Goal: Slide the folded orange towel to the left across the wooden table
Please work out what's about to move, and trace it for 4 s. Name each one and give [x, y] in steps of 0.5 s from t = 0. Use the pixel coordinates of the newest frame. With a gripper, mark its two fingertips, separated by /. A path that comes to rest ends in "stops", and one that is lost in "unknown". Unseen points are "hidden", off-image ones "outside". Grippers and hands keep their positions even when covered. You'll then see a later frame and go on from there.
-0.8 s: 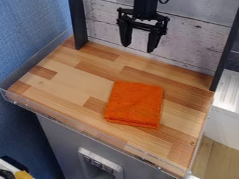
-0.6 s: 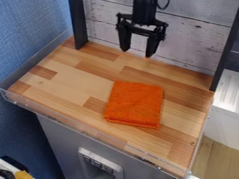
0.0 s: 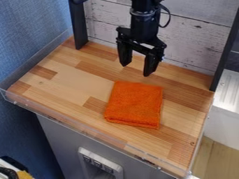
folded orange towel: [135, 104] [135, 104] [135, 104] [135, 104] [135, 104] [135, 104] [135, 105] [122, 101] [102, 94]
black robot gripper: [124, 66]/[146, 76] [123, 69]/[142, 80] [124, 80]/[135, 86] [125, 91]/[128, 92] [129, 96]/[132, 98] [134, 102]/[137, 104] [137, 109]/[140, 110] [125, 105]/[128, 107] [105, 99]/[108, 100]

